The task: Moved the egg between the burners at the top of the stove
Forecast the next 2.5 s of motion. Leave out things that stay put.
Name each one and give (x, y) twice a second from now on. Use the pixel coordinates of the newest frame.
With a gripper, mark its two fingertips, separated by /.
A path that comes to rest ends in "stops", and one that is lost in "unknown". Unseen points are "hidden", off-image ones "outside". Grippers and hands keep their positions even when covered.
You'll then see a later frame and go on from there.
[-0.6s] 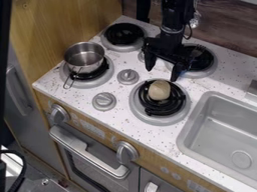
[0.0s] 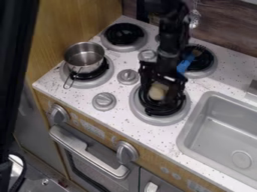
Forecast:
beige egg: (159, 90) (162, 71) (164, 52) (164, 45) (162, 44) (160, 44)
black robot gripper: (145, 95)/(169, 106) (139, 81)/(157, 88) (132, 66)/(146, 71) (129, 63)/(142, 67) (128, 68)/(142, 72) (127, 72)/(142, 77)

